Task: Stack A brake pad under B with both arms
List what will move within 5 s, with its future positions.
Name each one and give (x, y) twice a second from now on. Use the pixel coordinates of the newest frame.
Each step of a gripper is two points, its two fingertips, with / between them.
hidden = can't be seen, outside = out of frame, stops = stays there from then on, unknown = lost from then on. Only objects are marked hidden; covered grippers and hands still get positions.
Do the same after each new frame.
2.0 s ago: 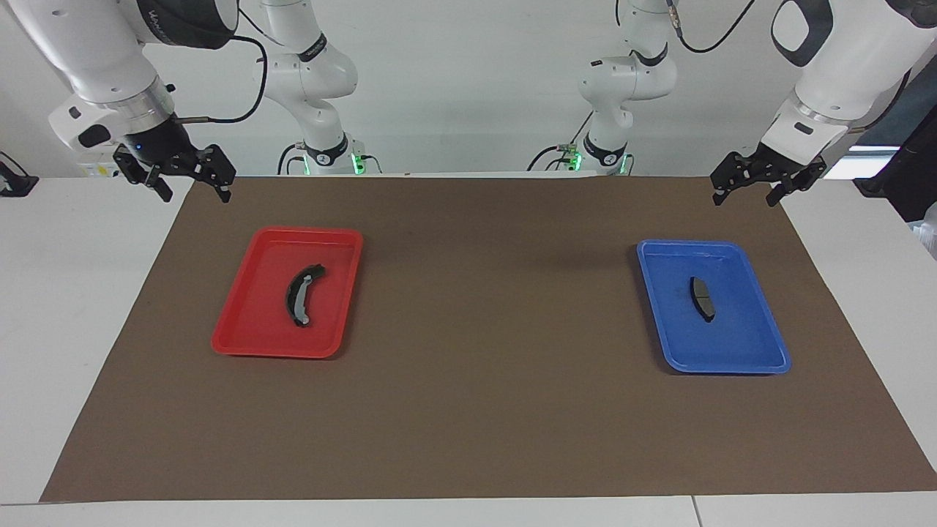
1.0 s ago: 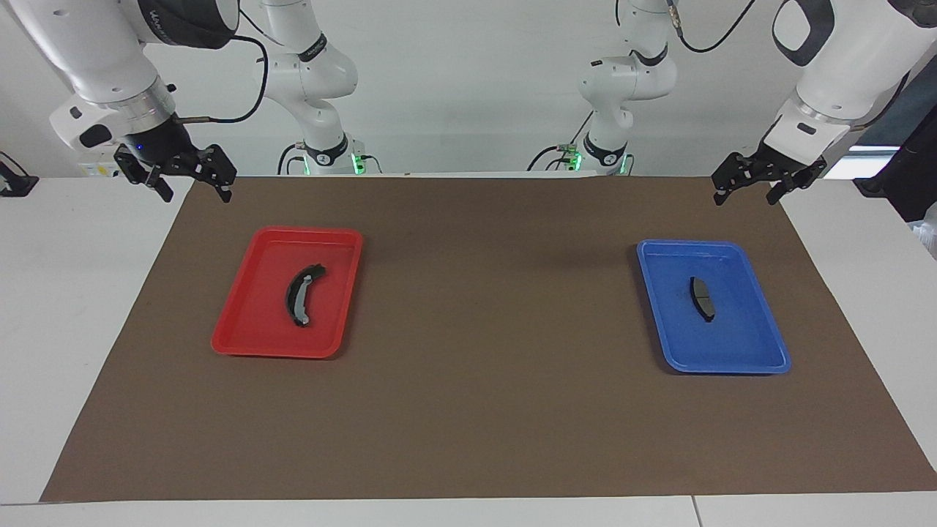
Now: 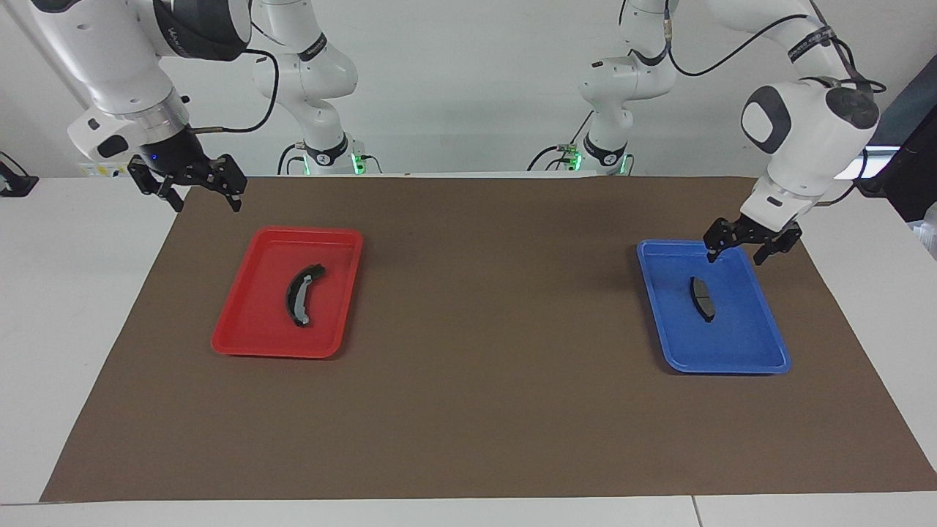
curved black and grey brake shoe: (302, 294) (302, 294) (302, 294) (302, 294) (302, 294) (302, 294) (297, 294) (288, 294) (295, 294) (323, 294) (412, 286)
small dark brake pad: (701, 299) (701, 299) (701, 299) (703, 299) (712, 295) (677, 290) (578, 287) (531, 293) (511, 296) stops
robot's left gripper: (714, 257)/(758, 259) (700, 296)/(737, 297) (689, 299)/(723, 300) (693, 298)/(711, 298) (703, 293)/(719, 293) (669, 285)/(686, 285) (571, 282)/(588, 282) (507, 289)/(523, 289) (499, 292)/(518, 293) (537, 289)/(576, 287) (648, 261)/(689, 259)
robot's right gripper: (180, 207)/(234, 207) (259, 259)/(305, 259) (278, 291)/(319, 291) (274, 299)/(313, 299) (278, 298)/(311, 298) (283, 299)/(306, 299) (284, 299)/(303, 299) (269, 299)/(289, 298) (273, 299)/(293, 298) (288, 299)/(308, 298) (408, 286)/(428, 283)

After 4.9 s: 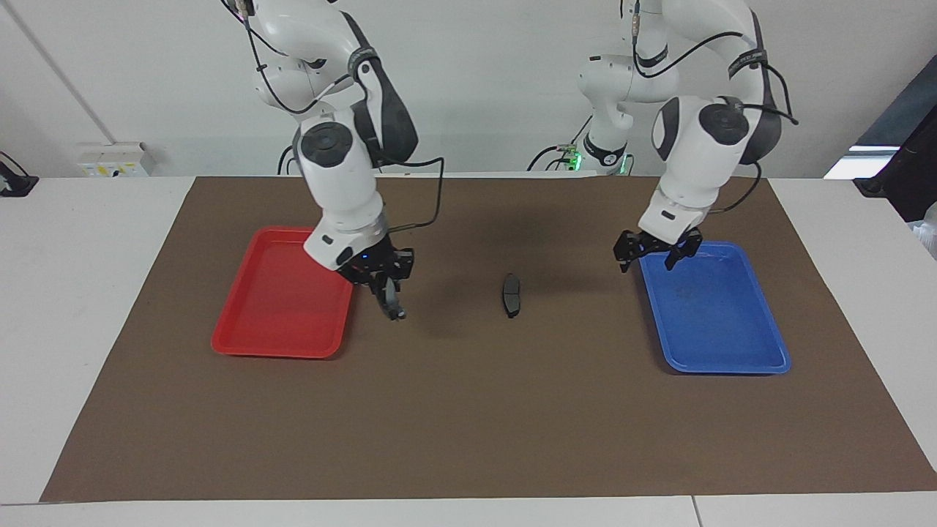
curved black and grey brake shoe: (391, 287) (507, 283) stops
robot's left gripper: (628, 269)/(669, 267) (718, 207)/(764, 205) (736, 176)/(785, 174) stops
robot's right gripper: (385, 290)/(405, 287) (492, 290)/(511, 288) (499, 298)/(517, 296) (496, 300)/(514, 299) (494, 297)/(511, 295) (493, 295)/(511, 293) (494, 294)/(512, 292) (488, 292)/(525, 288) (410, 291)/(455, 291) (226, 245)/(277, 246) (191, 219)/(242, 221)

